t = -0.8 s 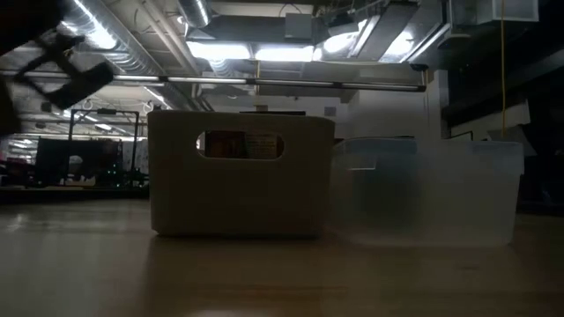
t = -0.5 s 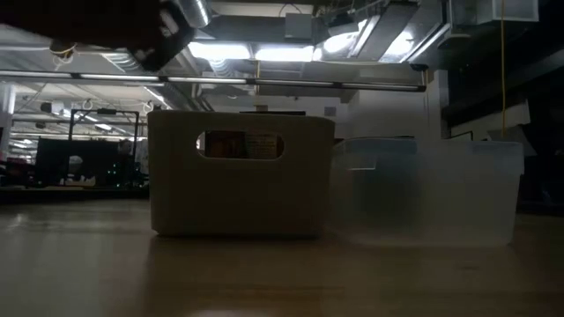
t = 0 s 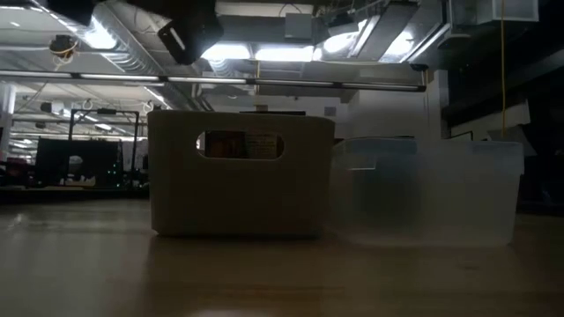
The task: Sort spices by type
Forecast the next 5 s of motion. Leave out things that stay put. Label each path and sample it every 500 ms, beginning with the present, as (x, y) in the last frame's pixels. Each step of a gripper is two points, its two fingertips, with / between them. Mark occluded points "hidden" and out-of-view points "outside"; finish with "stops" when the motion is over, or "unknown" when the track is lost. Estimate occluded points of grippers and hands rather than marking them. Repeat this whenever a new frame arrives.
orange taco seasoning packet: hidden hidden hidden (218, 18) (237, 101) (240, 154) (241, 168) (242, 175) stops
robot's left gripper: outside outside outside (234, 1)/outside outside outside outside outside outside outside (172, 51)/(170, 42)
robot's right gripper: outside outside outside outside (230, 24)/(229, 24) (224, 93)/(224, 93) (226, 118)/(226, 118) (227, 120)/(226, 120) (236, 46)/(235, 52) outside outside

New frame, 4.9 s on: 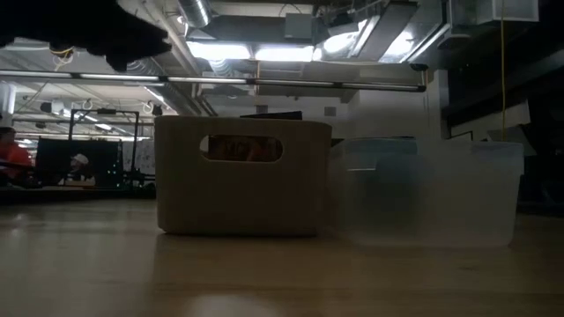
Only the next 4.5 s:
robot's left gripper: (170, 42)/(167, 32) (162, 64)/(161, 56) (151, 82)/(149, 75) stops
robot's right gripper: outside (422, 12)/(416, 23) (453, 42)/(447, 55) (461, 81)/(453, 93) (460, 71)/(447, 84) (460, 75)/(447, 86) stops

